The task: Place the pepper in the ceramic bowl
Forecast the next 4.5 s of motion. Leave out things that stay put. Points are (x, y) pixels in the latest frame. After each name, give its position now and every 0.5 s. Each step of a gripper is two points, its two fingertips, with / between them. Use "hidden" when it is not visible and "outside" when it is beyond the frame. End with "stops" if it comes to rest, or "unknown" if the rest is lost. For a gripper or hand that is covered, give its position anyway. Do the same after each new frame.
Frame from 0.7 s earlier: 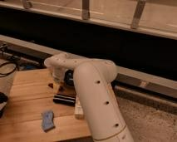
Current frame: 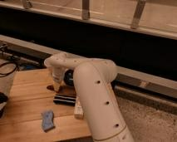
dark red pepper: (55, 88) (55, 82) (55, 75) (59, 73) (62, 71) (63, 70) (65, 70) (66, 72) (67, 74) (76, 77)
robot's right gripper: (57, 89)/(58, 86) (55, 85)/(56, 82) (55, 77)/(57, 74) (60, 76)/(61, 73) (62, 75)/(63, 73) (68, 71)/(69, 68) (66, 74)/(68, 71) (65, 77)/(70, 68) (65, 78)/(71, 67) (63, 79)/(70, 68)

